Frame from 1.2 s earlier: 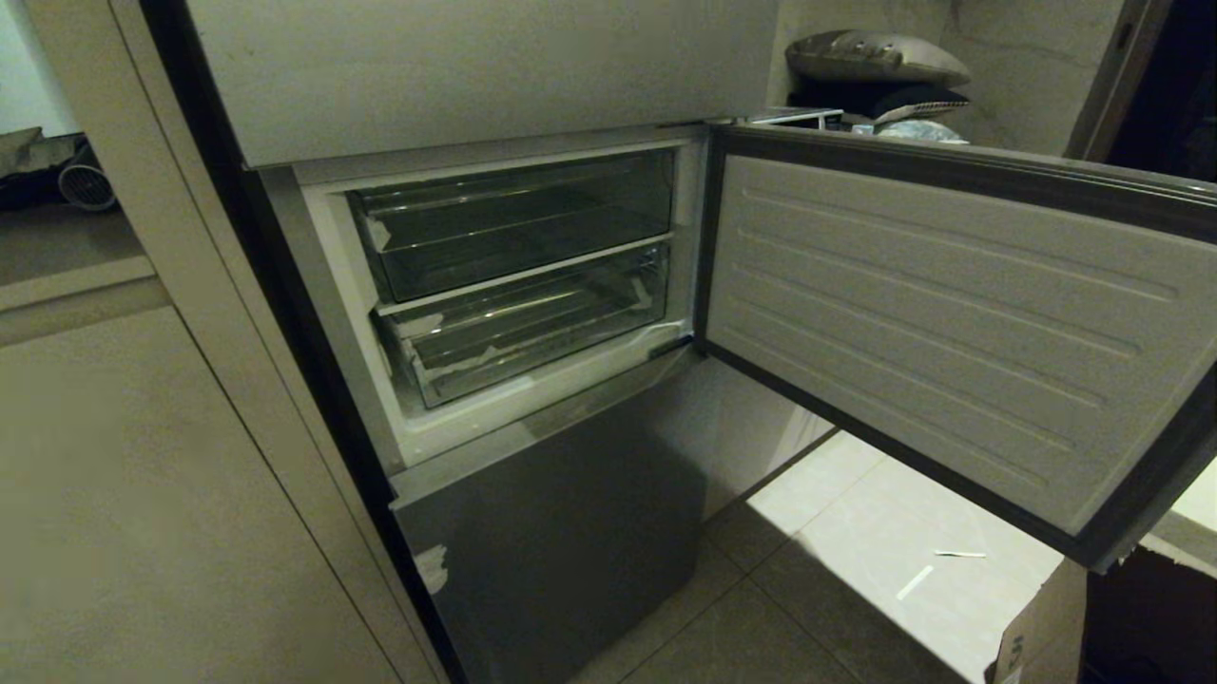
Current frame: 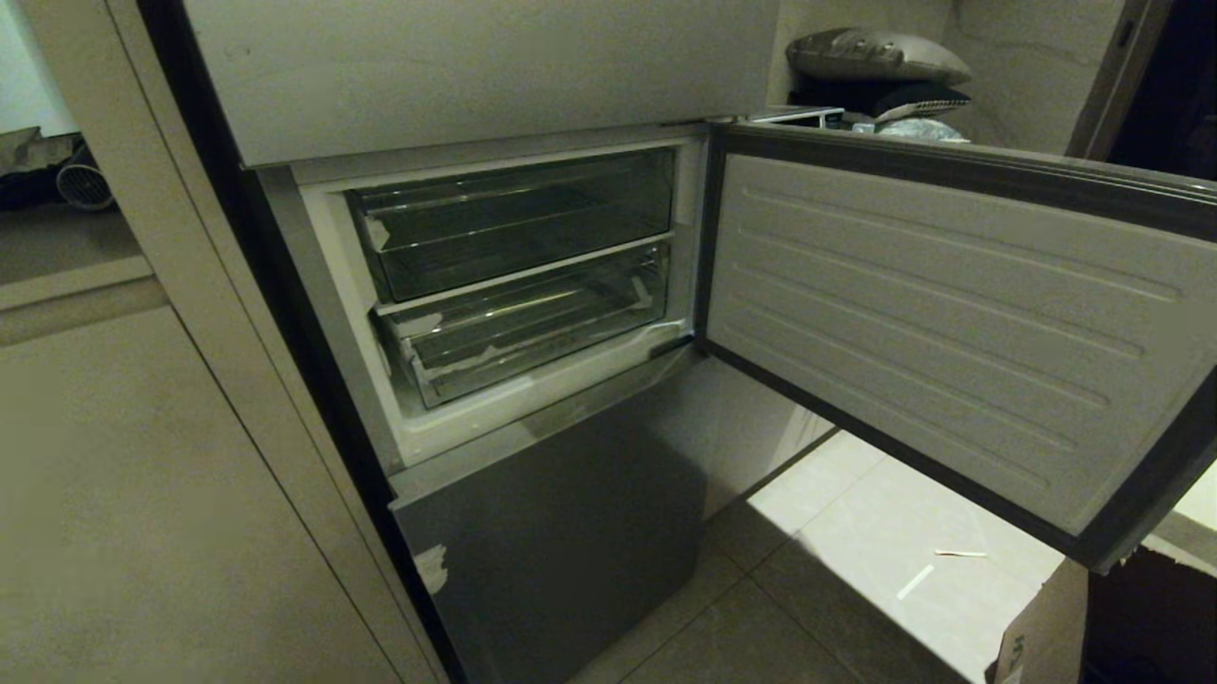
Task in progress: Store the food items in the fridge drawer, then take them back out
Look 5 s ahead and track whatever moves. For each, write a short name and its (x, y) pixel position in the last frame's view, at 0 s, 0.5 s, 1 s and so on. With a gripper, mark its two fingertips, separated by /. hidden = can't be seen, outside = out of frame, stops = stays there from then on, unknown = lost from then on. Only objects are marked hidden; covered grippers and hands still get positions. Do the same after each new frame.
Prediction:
gray fridge compartment door: (955, 310) (954, 312) (951, 322) (944, 344) (921, 372) (864, 392) (778, 392) (691, 369) (604, 343) (532, 321) (523, 310)
robot's right gripper: outside outside outside outside outside outside (968, 257)/(969, 258) (770, 279)/(771, 279) (658, 242)/(659, 242) (597, 234)/(598, 234) (600, 249)/(601, 249)

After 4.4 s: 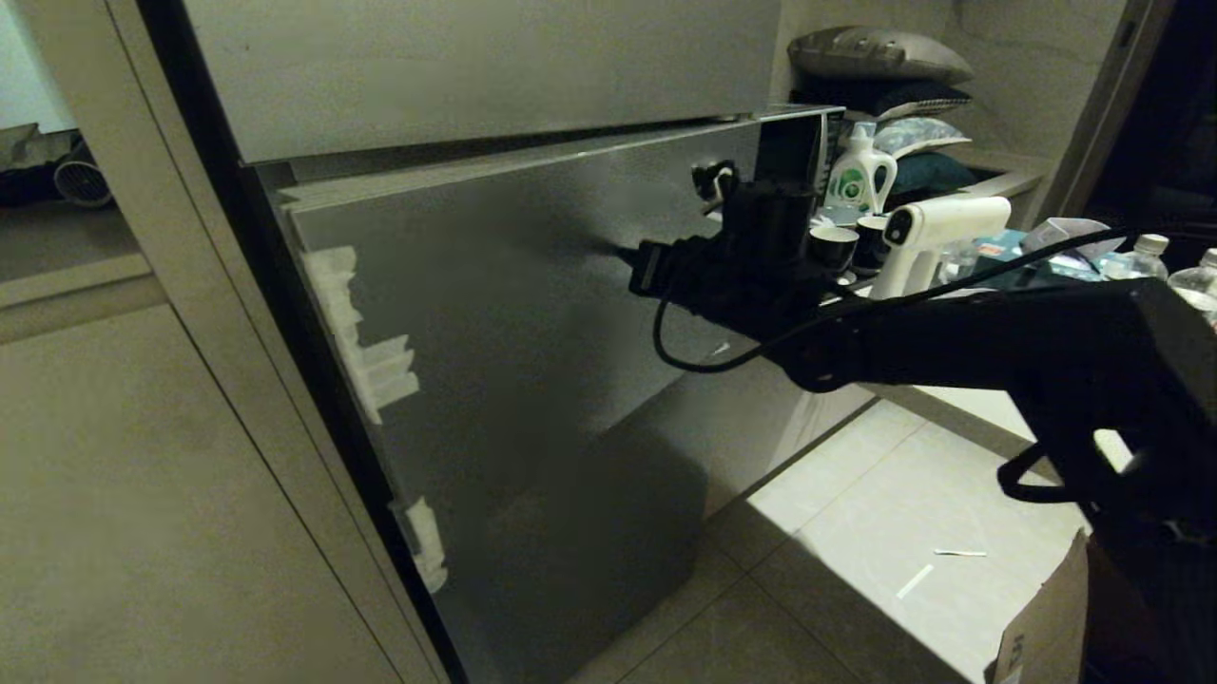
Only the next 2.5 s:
gray fridge compartment door: (534, 323) (525, 312) (515, 301) stops
robot's right gripper: (601, 226)/(602, 226) (596, 241)/(597, 242) (666, 227)/(668, 227) (1182, 258)/(1185, 259) outside outside

